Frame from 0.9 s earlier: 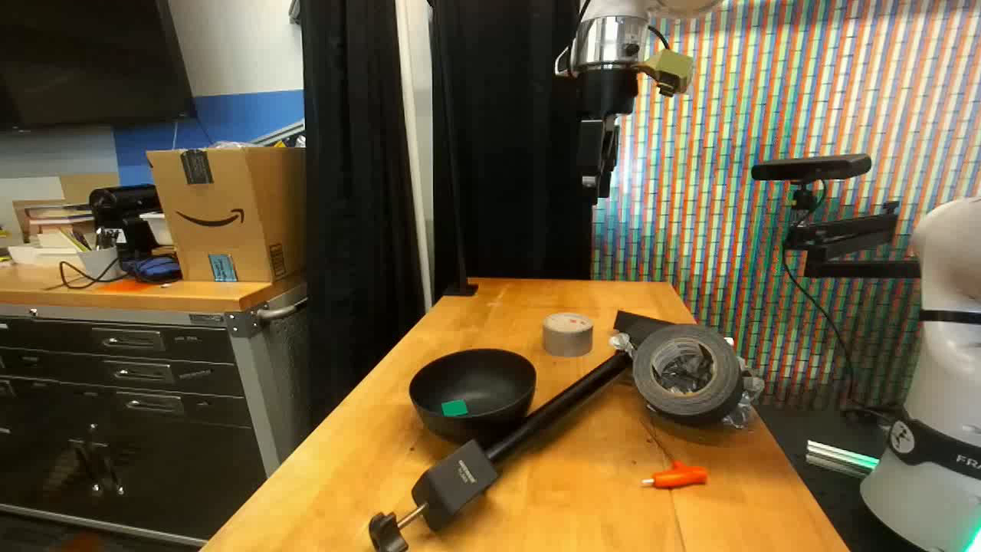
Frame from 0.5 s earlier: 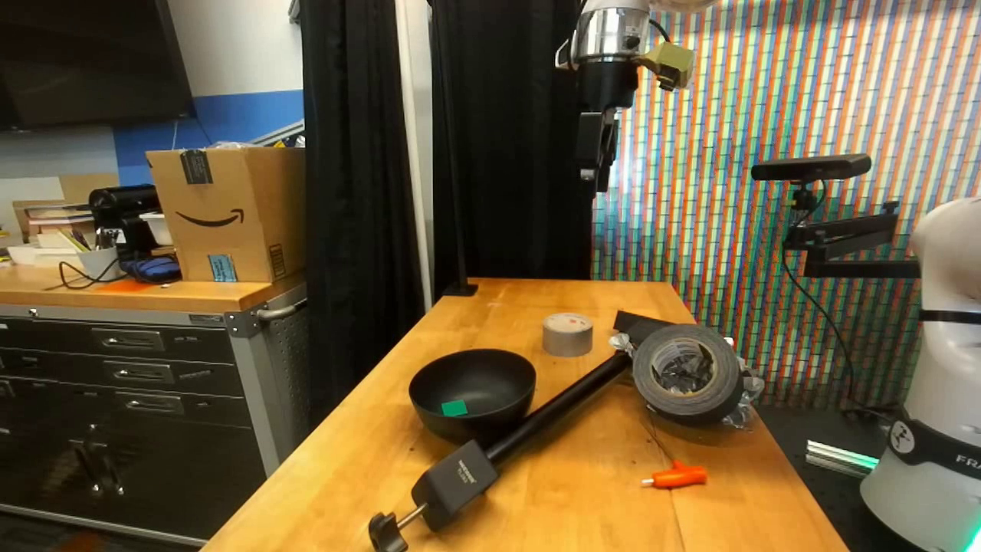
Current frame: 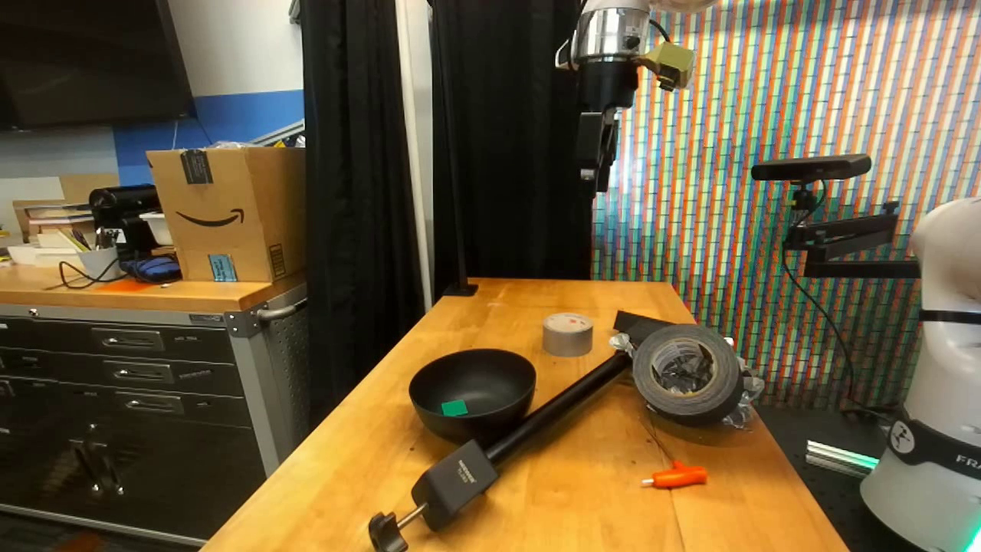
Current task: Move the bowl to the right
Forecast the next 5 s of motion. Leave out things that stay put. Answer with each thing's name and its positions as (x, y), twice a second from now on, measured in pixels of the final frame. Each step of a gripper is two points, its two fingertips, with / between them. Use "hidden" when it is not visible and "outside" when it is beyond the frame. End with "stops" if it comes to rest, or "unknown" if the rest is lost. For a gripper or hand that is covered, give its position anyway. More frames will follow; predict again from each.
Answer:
black bowl: (472, 394) (472, 394) (472, 394) (472, 394) (472, 394) (472, 394) (473, 394) (475, 389) (479, 344) (485, 270) (505, 232)
small green block: (454, 409) (454, 409) (454, 409) (454, 409) (454, 409) (454, 409) (454, 409) (460, 407) (485, 367) (495, 295) (511, 254)
black pole with clamp: (520, 435) (520, 435) (520, 435) (520, 435) (520, 435) (520, 435) (520, 435) (521, 436) (534, 443) stops
gripper: (599, 191)/(588, 198) (588, 203)/(581, 214) (550, 219)/(549, 235) (501, 265)/(504, 285) (486, 318)/(490, 342) (492, 343)/(501, 366) (502, 367)/(511, 386) (497, 369)/(500, 374) (478, 324)/(478, 325) (473, 234)/(473, 235) (513, 206)/(513, 207)

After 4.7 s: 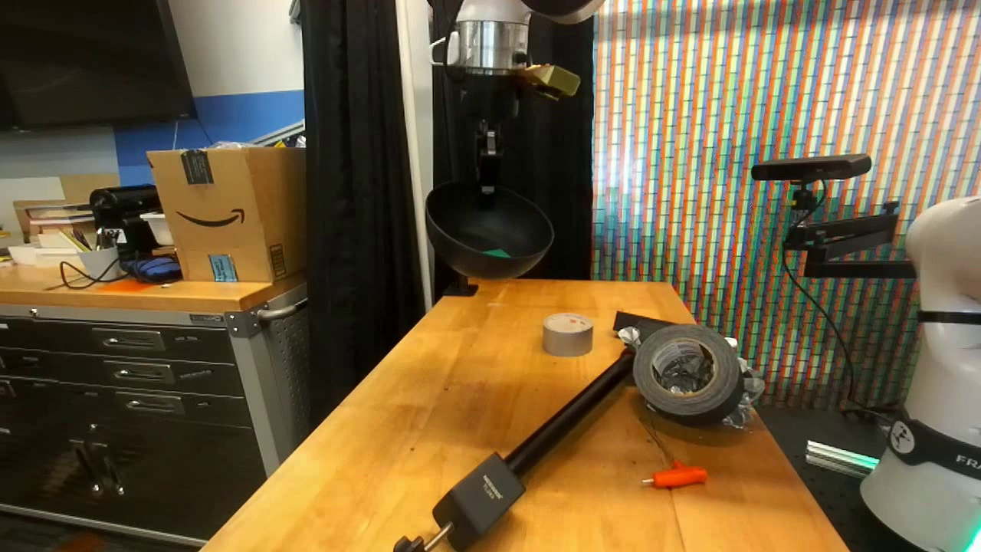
black bowl: (489, 232) (519, 232) (543, 234) (537, 253) (519, 266) (499, 279) (488, 290) (481, 302) stops
small green block: (497, 256) (524, 253) (547, 250) hidden hidden hidden hidden hidden hidden hidden hidden
gripper: (485, 208)/(485, 209) (536, 212)/(536, 213) (555, 218)/(554, 219) (550, 241)/(550, 241) (535, 255)/(534, 256) (513, 269)/(512, 269) (503, 278)/(502, 279) (499, 291)/(498, 292) stops

